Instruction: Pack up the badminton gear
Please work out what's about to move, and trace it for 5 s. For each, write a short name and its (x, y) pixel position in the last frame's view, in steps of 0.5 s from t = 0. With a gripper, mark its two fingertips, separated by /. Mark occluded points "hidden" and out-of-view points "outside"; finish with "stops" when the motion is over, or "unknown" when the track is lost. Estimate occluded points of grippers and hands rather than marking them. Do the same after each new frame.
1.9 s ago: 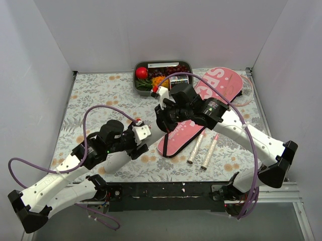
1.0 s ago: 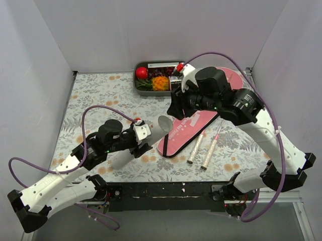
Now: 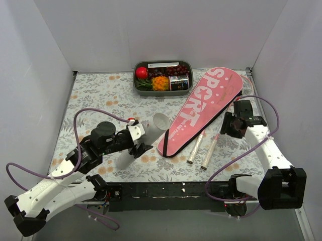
white shuttlecock tube: (142, 142) (142, 143) (141, 141) (141, 141) (142, 141) (143, 143) (146, 144) (149, 146) (150, 149) stops
clear round tube lid: (233, 137) (233, 137) (233, 137) (233, 137) (233, 137) (228, 125) (214, 112) (195, 109) (183, 116) (175, 127) (175, 130)
robot's left gripper: (148, 132)/(154, 146) (147, 134)/(153, 148) (145, 132)/(152, 146) (146, 132)/(152, 146) (146, 132)/(152, 146) (147, 133)/(154, 147) (153, 135)/(158, 149) (156, 138)/(160, 152) (158, 141)/(162, 155) stops
robot's right gripper: (221, 132)/(230, 135) (230, 134)/(238, 139) (232, 135)/(238, 139) (232, 135)/(236, 137) (234, 136)/(234, 136) (231, 124)/(231, 124) (208, 110)/(208, 110) (194, 112)/(194, 112) (181, 121)/(181, 121) (175, 131)/(175, 131) (175, 135)/(175, 135)

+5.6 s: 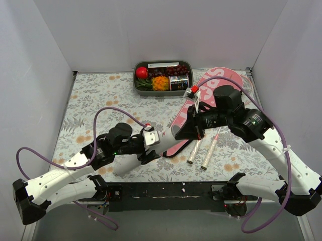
white shuttlecock tube: (147, 150) (145, 151) (142, 152) (141, 152) (144, 150) (145, 148) (147, 147) (147, 146) (148, 145) (141, 132) (119, 103)
clear round tube lid: (176, 132) (174, 135) (172, 136) (170, 134) (169, 131) (169, 130) (170, 129) (172, 127) (173, 124) (164, 105) (130, 65)
robot's left gripper: (157, 142)/(161, 156) (155, 143)/(158, 158) (152, 145)/(155, 160) (152, 144)/(155, 158) (153, 142)/(156, 157) (154, 140)/(158, 155) (154, 139)/(158, 155) (152, 142)/(156, 157) (153, 140)/(157, 154) (147, 120)/(155, 131) (120, 88)/(131, 92)
robot's right gripper: (175, 137)/(175, 137) (171, 142)/(171, 142) (168, 147)/(168, 145) (166, 143)/(167, 139) (166, 136)/(168, 132) (166, 131)/(169, 126) (168, 125)/(169, 125) (166, 129)/(166, 129) (168, 123)/(168, 123) (197, 93)/(199, 92) (194, 124)/(194, 123)

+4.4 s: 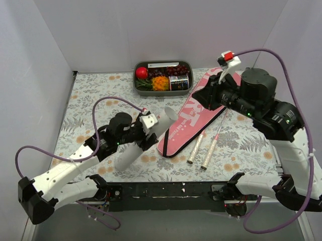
white shuttlecock tube: (146, 139) (124, 109) (114, 102) (113, 101) (111, 100) (107, 100) (112, 100) (115, 100) (112, 100) (108, 100) (109, 100)
clear round tube lid: (171, 113) (137, 73) hidden hidden hidden (114, 71) (119, 72) (123, 72) (119, 72) stops
robot's left gripper: (152, 128)/(159, 140) (127, 93)/(138, 98) (111, 90)/(122, 94) (108, 90)/(119, 93) (103, 84)/(119, 87) (178, 83)/(195, 97) (193, 104)/(206, 117) (204, 103)/(217, 116) (203, 111)/(214, 124) (203, 112)/(214, 124) (205, 115)/(212, 123)
robot's right gripper: (192, 94)/(194, 93) (195, 117)/(195, 117) (193, 129)/(193, 129) (189, 136)/(191, 135) (182, 135)/(187, 133) (205, 123)/(214, 122) (228, 127)/(239, 130) (222, 130)/(232, 133) (219, 129)/(228, 132) (218, 130)/(227, 132) (218, 131)/(224, 132)

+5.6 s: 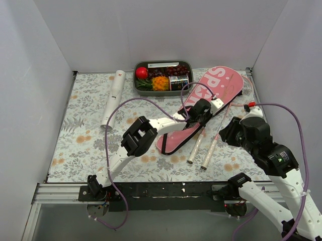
pink racket bag: (202, 108) (202, 106) (190, 105) (158, 116) (152, 119) (157, 127) (162, 127) stops
robot's left gripper: (208, 119)/(209, 119) (207, 108)/(208, 108) (190, 96)/(191, 97) (157, 104)/(158, 104) (159, 109)/(161, 110) (165, 140)/(166, 141) (173, 132)/(177, 135) (173, 129)/(177, 132) (167, 124)/(173, 127) (165, 126)/(171, 129) (164, 126)/(170, 129)
robot's right gripper: (220, 131)/(224, 132) (221, 132)/(225, 132) (223, 131)/(227, 132) (221, 134)/(225, 135) (218, 135)/(221, 136) (212, 136)/(218, 137) (199, 134)/(206, 135) (193, 136)/(199, 137) (186, 127)/(192, 128) (182, 122)/(187, 123) (179, 118)/(184, 119)

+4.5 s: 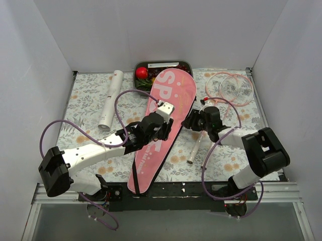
robot's left gripper: (165, 126)/(171, 129) (164, 126)/(170, 129) (164, 126)/(170, 129) (164, 126)/(170, 130) (163, 126)/(170, 129) (163, 126)/(170, 130) (161, 127)/(171, 133) (164, 124)/(178, 134) (166, 125)/(179, 134) (159, 125)/(170, 131) (160, 133)/(162, 134)
robot's right gripper: (182, 122)/(187, 123) (179, 118)/(184, 119) (181, 117)/(186, 118) (181, 121)/(187, 122) (180, 118)/(185, 119) (182, 116)/(182, 116) (182, 110)/(182, 110) (181, 108)/(181, 108) stops

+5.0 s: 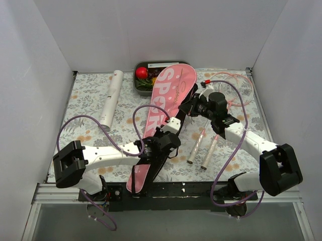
pink racket bag: (163, 126) (162, 126) (167, 125) (167, 126) (166, 126) (166, 123) (172, 115) (176, 107) (176, 104) (176, 104) (172, 110)
pink badminton racket: (225, 119) (225, 119) (225, 119) (225, 119) (226, 114) (230, 103) (219, 110) (210, 126) (210, 139) (203, 145) (189, 138)
robot's left gripper: (160, 133)/(162, 134) (160, 131)/(161, 131) (161, 127)/(163, 128) (159, 129)/(160, 129) (159, 127)/(160, 128) (160, 125)/(161, 126) (170, 117)/(171, 118) (173, 111)/(174, 111) (175, 108)/(176, 108) (174, 108)/(176, 108) (172, 115)/(173, 115)
robot's right gripper: (180, 106)/(180, 106) (186, 101)/(191, 101) (216, 115)/(222, 117) (221, 124)/(227, 127) (225, 124)/(225, 124) (225, 113)/(225, 113) (212, 118)/(212, 118) (206, 135)/(206, 135) (207, 147)/(207, 147) (203, 154)/(203, 154) (189, 145)/(189, 145)

